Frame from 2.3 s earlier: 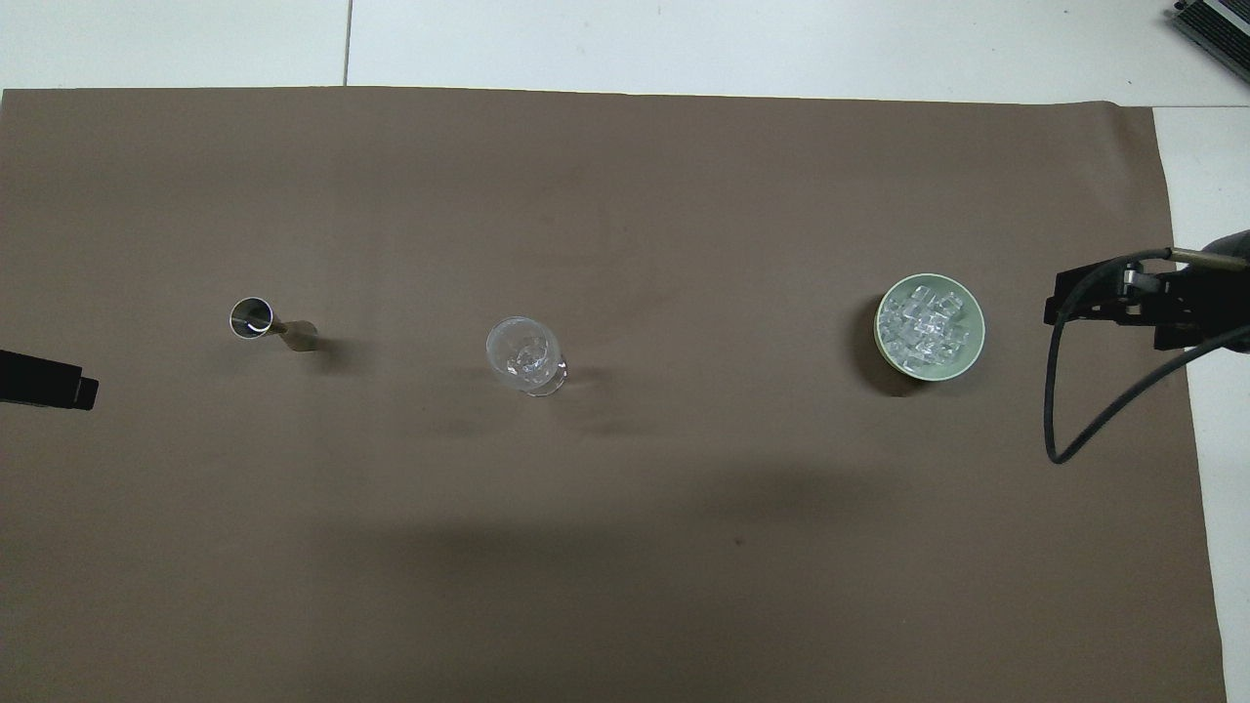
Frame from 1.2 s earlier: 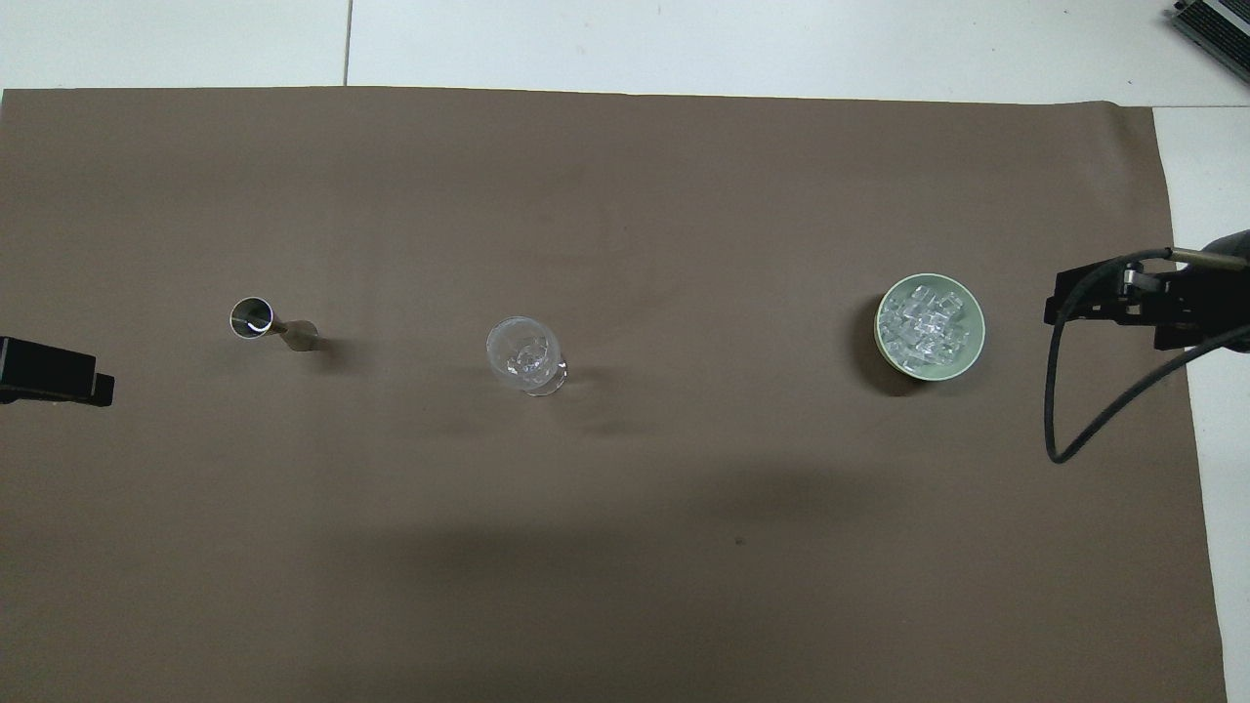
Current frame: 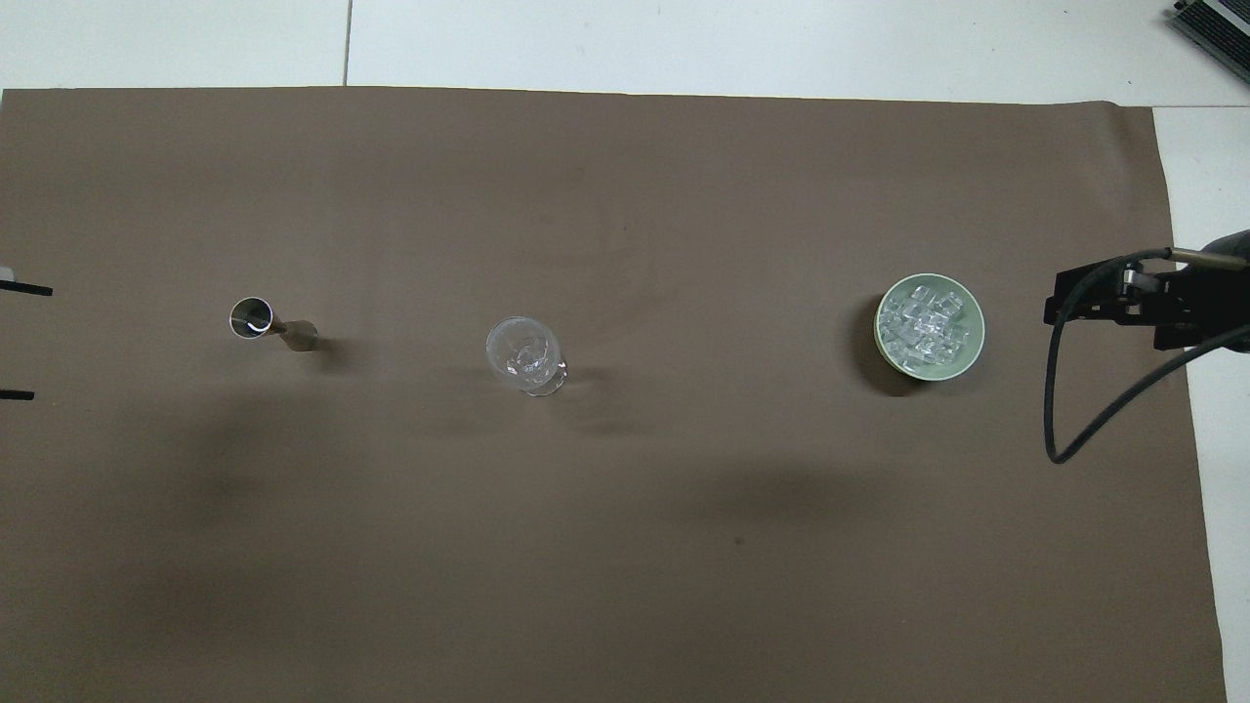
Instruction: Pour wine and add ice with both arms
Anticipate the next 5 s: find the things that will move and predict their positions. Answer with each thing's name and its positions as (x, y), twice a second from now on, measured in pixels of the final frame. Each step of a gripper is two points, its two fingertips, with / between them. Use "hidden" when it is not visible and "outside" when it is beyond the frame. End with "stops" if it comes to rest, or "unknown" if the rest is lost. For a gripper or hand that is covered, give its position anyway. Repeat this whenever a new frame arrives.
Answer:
robot's left gripper: (42, 292)/(25, 387) (93, 277)/(95, 359) (162, 288)/(169, 358) (234, 301)/(239, 371) (263, 293)/(270, 362) (273, 292)/(282, 360) (273, 290)/(283, 357) (281, 295)/(289, 346) (288, 306)/(292, 334) stops

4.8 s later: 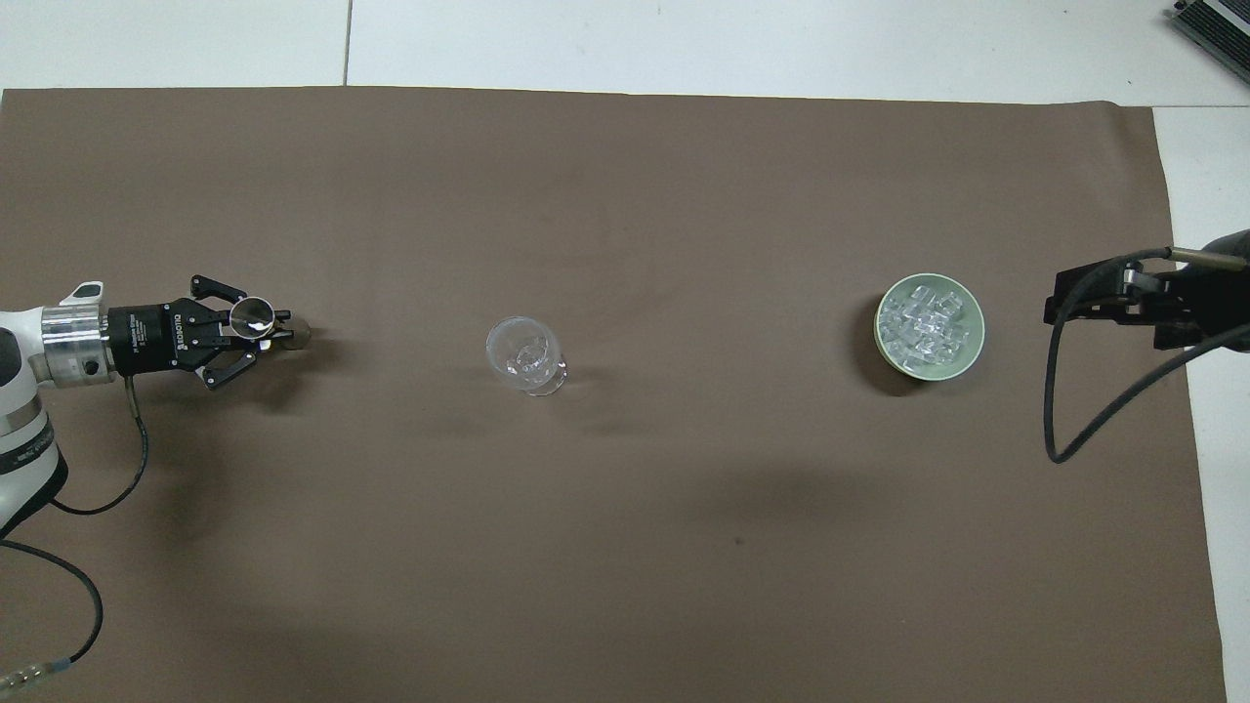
metal jigger: (269, 324) (248, 303) (240, 274) (274, 275) (311, 288) (360, 303) (411, 308) (451, 318) (463, 325) (467, 334) (467, 336)
robot's left gripper: (287, 312)/(289, 329) (269, 295)/(272, 311) (263, 266)/(266, 284) (292, 264)/(295, 283) (331, 280)/(333, 301) (374, 297)/(375, 318) (431, 298)/(432, 318) (458, 309)/(458, 329) (458, 315)/(457, 335) stops

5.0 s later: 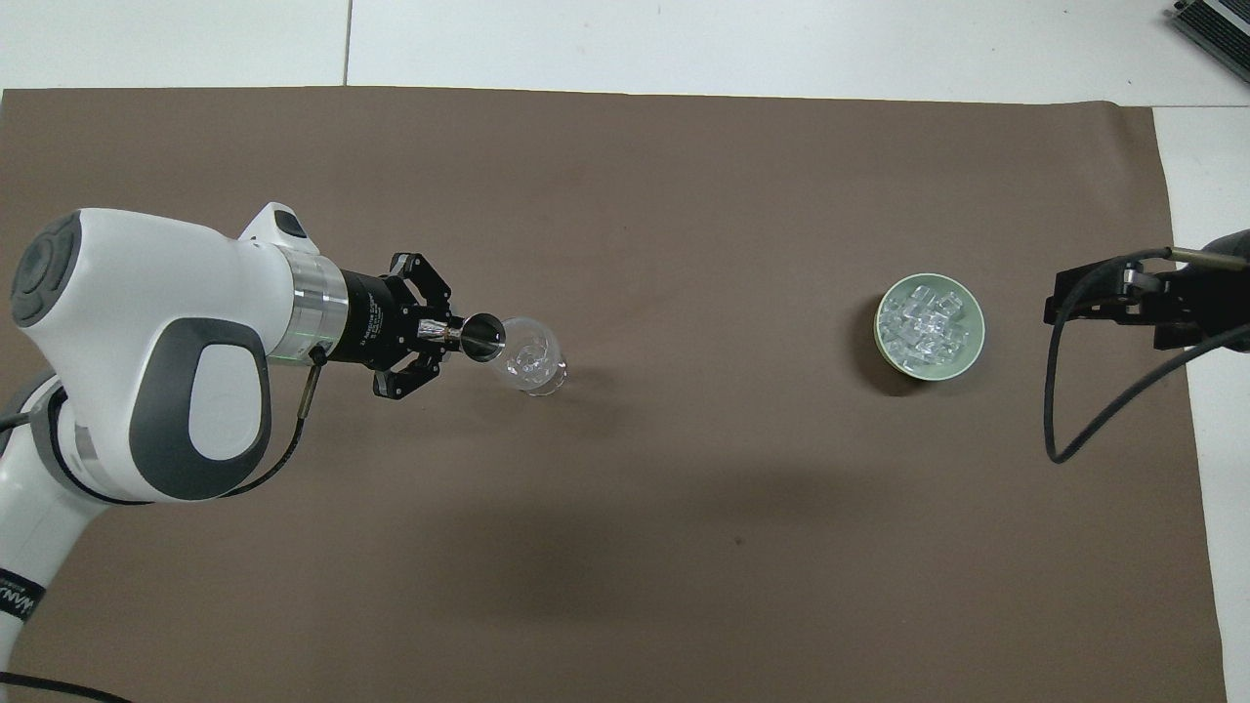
metal jigger: (467, 336) (476, 340) (482, 345) (482, 346) (490, 349) (487, 350) (490, 344) (487, 337) stops
robot's left gripper: (464, 320)/(462, 340) (470, 322)/(467, 342) (470, 327)/(466, 346) (466, 323)/(461, 343) (468, 327)/(463, 346) (463, 323)/(456, 342) (462, 314)/(455, 334) (464, 308)/(457, 327) (459, 299)/(451, 317) stops
robot's right gripper: (1156, 335)/(1052, 312) (1156, 335)/(1052, 312) (1156, 335)/(1052, 312) (1155, 335)/(1050, 313) (1148, 327)/(1043, 322) (1138, 325)/(1033, 326) stops

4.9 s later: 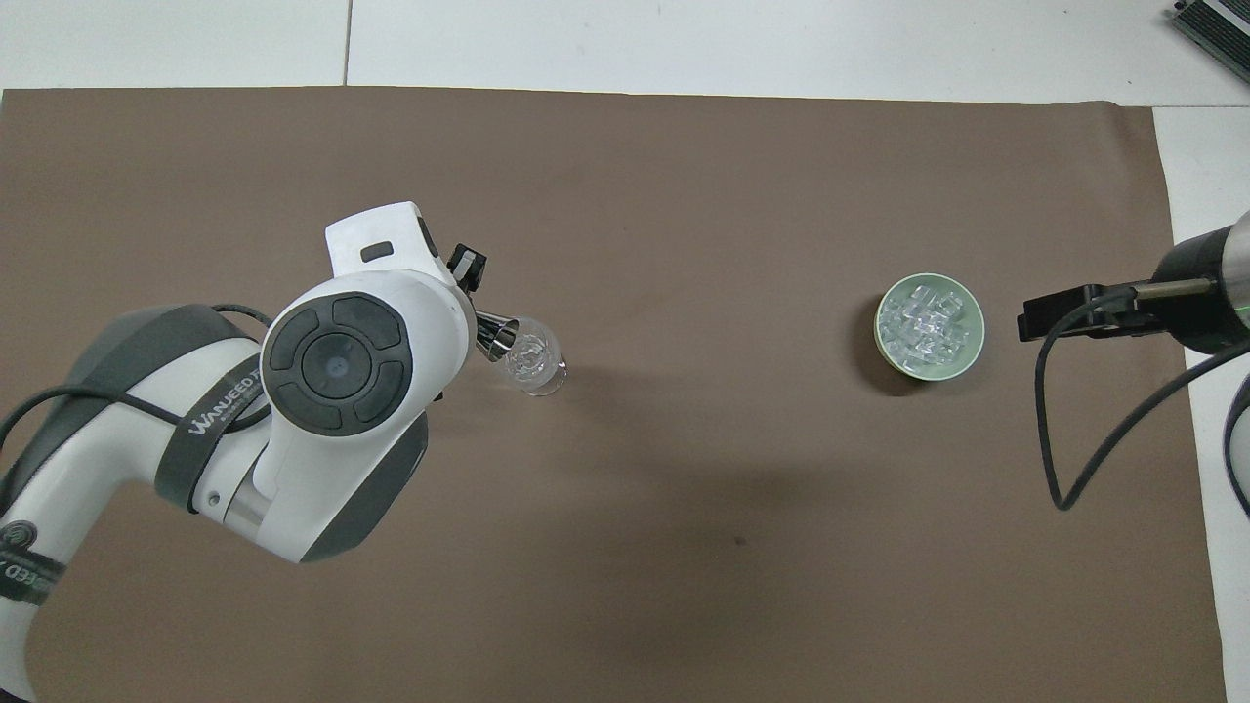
metal jigger: (486, 330) (492, 331) (497, 332) (495, 334) (497, 335) (494, 333) (490, 331) (450, 310) (382, 272) (328, 257) (291, 278)
robot's left gripper: (459, 297)/(450, 315) (463, 296)/(453, 314) (467, 297)/(457, 315) (462, 300)/(451, 317) (463, 303)/(452, 320) (463, 302)/(452, 319) (468, 305)/(460, 325) (445, 297)/(440, 317) (380, 259)/(382, 281) (343, 255)/(348, 274) (307, 268)/(312, 286)
robot's right gripper: (1129, 323)/(1025, 328) (1132, 322)/(1028, 326) (1137, 322)/(1032, 325) (1140, 322)/(1036, 325) (1145, 321)/(1040, 324) (1165, 320)/(1061, 319) (1162, 305)/(1058, 302) (1163, 299)/(1059, 295) (1103, 300)/(1009, 294) (1022, 310)/(944, 300) (983, 319)/(910, 308)

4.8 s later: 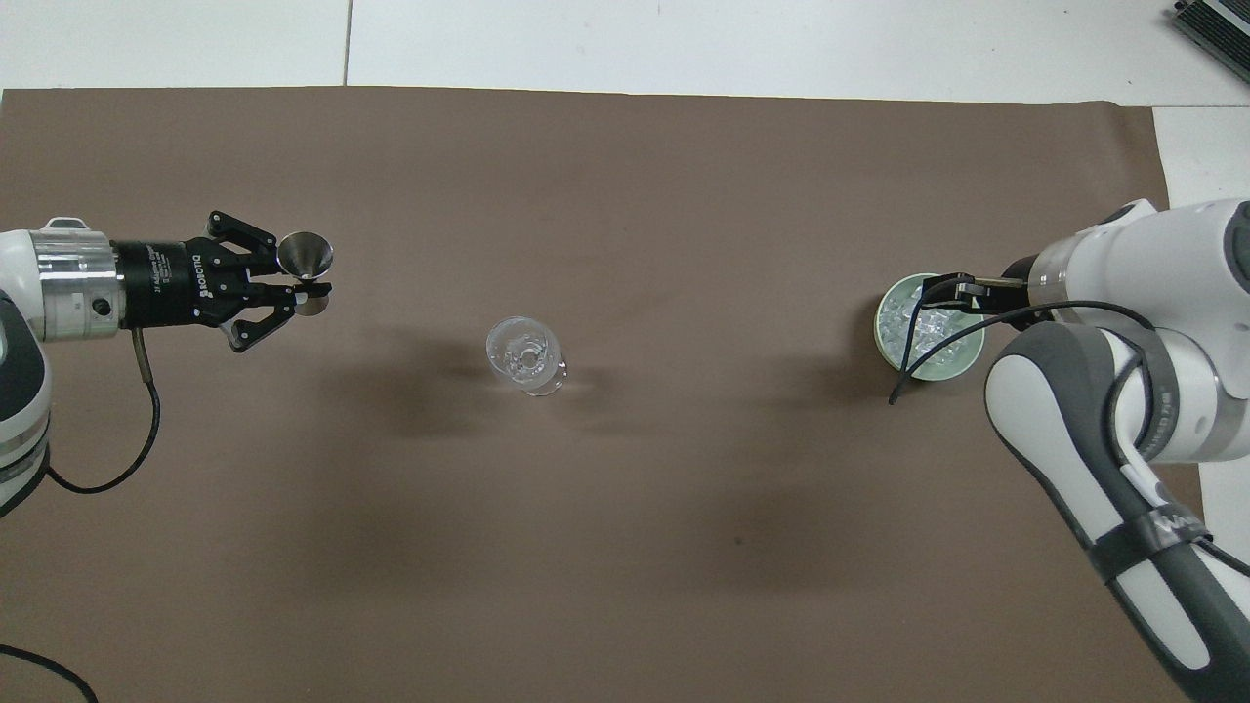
metal jigger: (307, 268) (268, 292) (256, 325) (241, 352) (252, 359) stops
clear ice cube: (914, 314) (914, 314) (914, 314) (914, 314) (914, 314) (914, 314) (914, 314) (914, 314) (916, 313) (929, 299) (970, 258)
robot's left gripper: (320, 263)/(325, 282) (286, 282)/(293, 299) (274, 311)/(281, 327) (256, 337)/(262, 353) (269, 339)/(276, 355) (275, 347)/(282, 362) (269, 339)/(283, 371) (233, 328)/(257, 395) (148, 314)/(153, 388) (66, 292)/(43, 361) (55, 274)/outside
robot's right gripper: (999, 313)/(925, 301) (972, 328)/(901, 317) (964, 322)/(895, 310) (954, 323)/(888, 311) (954, 323)/(887, 311) (956, 323)/(889, 310) (959, 323)/(892, 310) (942, 321)/(898, 313) (927, 318)/(911, 316) (939, 295)/(923, 293) (977, 255)/(959, 251)

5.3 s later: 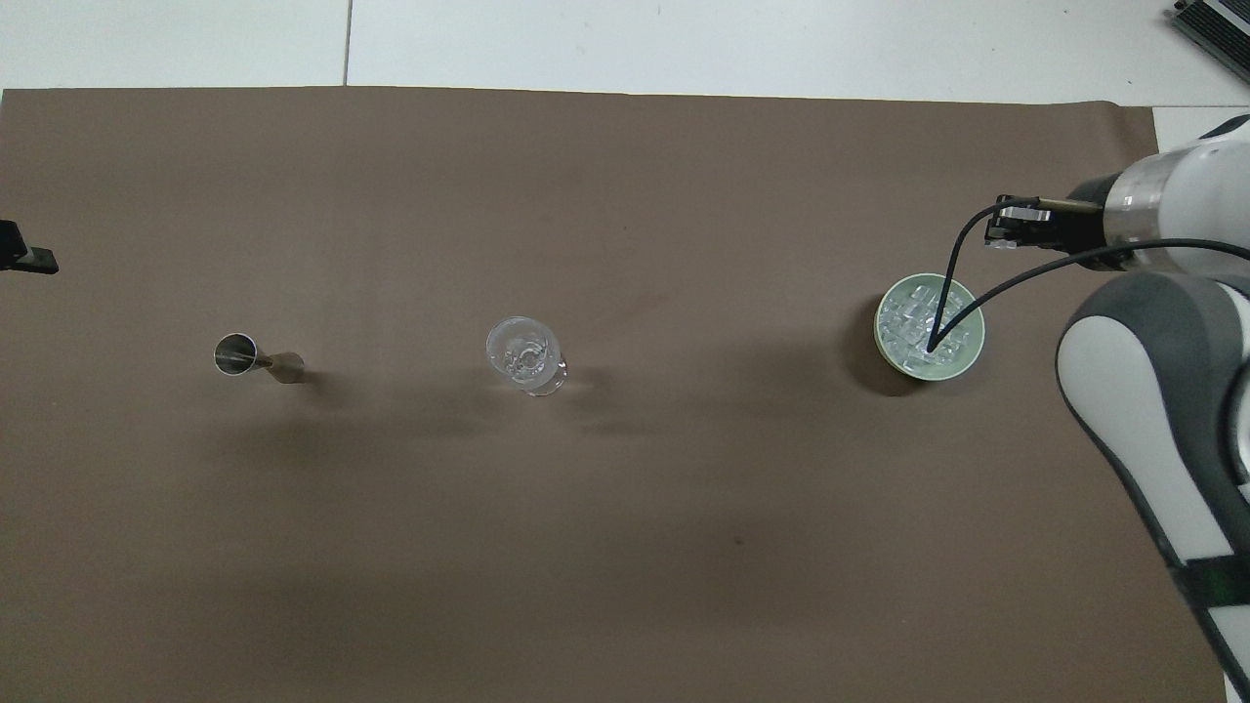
clear ice cube: (1002, 240) (1044, 273) (1049, 309) (884, 320) (741, 330) (615, 322) (533, 313) (513, 322) (517, 332) (516, 346) (519, 355)
robot's left gripper: (45, 258)/outside (77, 277)/outside (117, 344)/(3, 362) (140, 352)/(28, 367) (152, 354)/(41, 368) (129, 355)/(13, 365) (122, 363)/(7, 362) (175, 371)/(62, 368) (167, 373)/(55, 377) (160, 371)/(47, 377) (153, 369)/(40, 376)
robot's right gripper: (1012, 234)/(993, 231) (1053, 266)/(1031, 262) (1055, 305)/(1032, 301) (889, 313)/(866, 305) (742, 329)/(720, 318) (629, 316)/(608, 305) (545, 305)/(524, 295) (524, 314)/(504, 304) (543, 326)/(525, 317) (524, 339)/(505, 331) (538, 345)/(499, 329)

